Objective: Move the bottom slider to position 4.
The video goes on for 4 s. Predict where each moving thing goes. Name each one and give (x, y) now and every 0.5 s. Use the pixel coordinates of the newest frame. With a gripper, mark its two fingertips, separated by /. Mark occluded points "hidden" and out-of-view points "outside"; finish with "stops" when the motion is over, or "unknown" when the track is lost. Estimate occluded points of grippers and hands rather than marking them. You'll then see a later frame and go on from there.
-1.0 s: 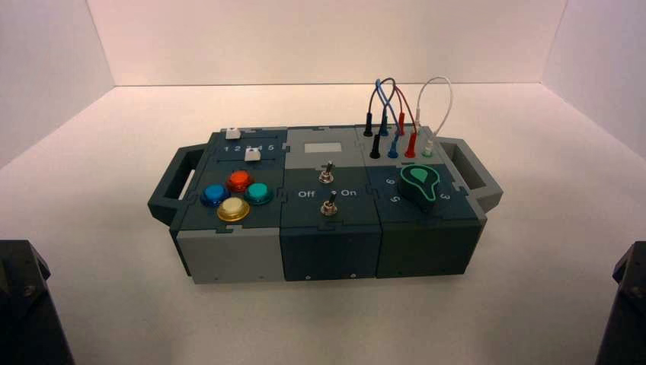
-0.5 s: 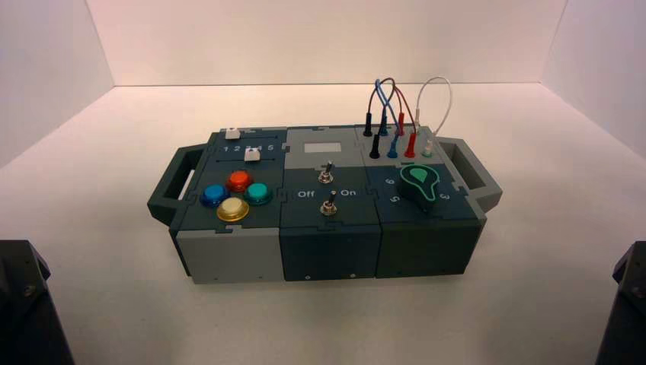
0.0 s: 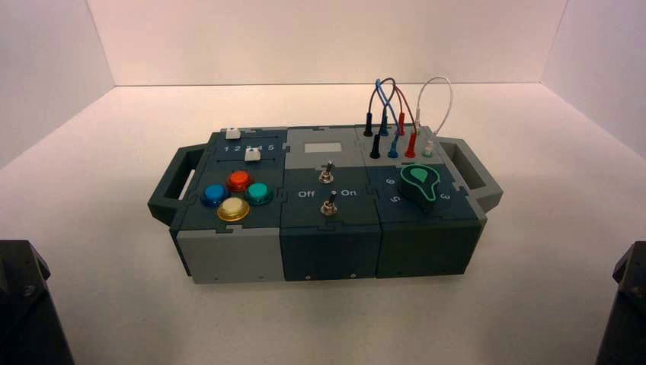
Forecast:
robot's left gripper: outside (116, 13)/(116, 13) (145, 63)/(145, 63) (167, 103)/(167, 103) (214, 138)/(214, 138) (235, 157)/(235, 157) (242, 153)/(242, 153) (248, 151)/(249, 151) (251, 151)/(251, 151)
robot's right gripper: outside (464, 13)/(464, 13) (435, 51)/(435, 51) (398, 79)/(398, 79) (391, 87)/(391, 87) (390, 89)/(390, 89) (390, 90)/(390, 90) (387, 95)/(387, 95) (387, 95)/(387, 95)

